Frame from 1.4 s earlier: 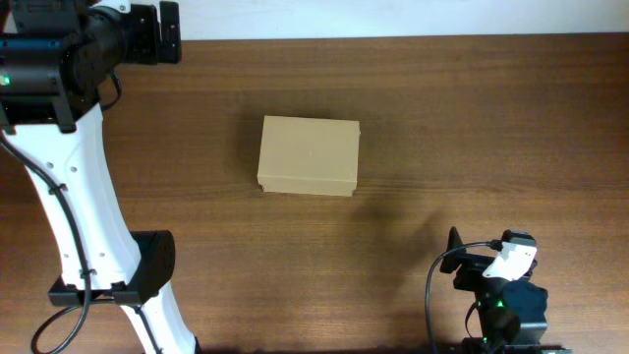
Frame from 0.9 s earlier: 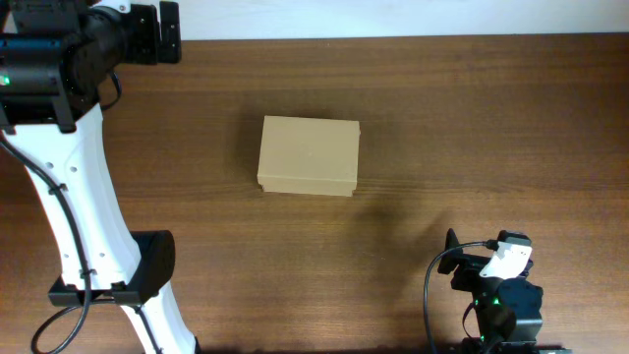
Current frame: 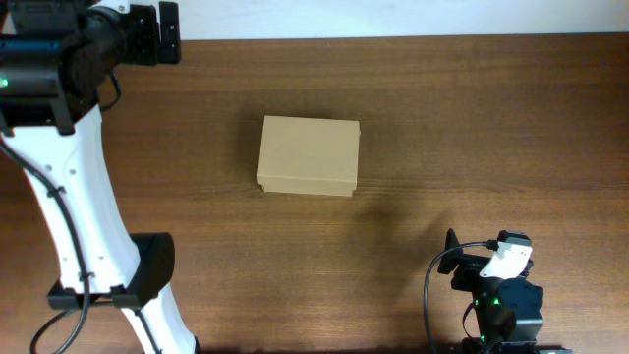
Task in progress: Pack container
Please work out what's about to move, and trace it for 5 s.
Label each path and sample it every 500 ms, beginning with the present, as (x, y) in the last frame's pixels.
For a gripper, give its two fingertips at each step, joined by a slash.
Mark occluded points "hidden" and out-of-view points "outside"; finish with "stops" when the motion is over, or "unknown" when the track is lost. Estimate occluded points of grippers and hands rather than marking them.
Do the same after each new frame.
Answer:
robot's left gripper: (104, 19)/(175, 23) (75, 118)/(158, 122) (79, 153)/(161, 155) (124, 185)/(192, 188) (151, 207)/(211, 210) (164, 215)/(219, 219) stops

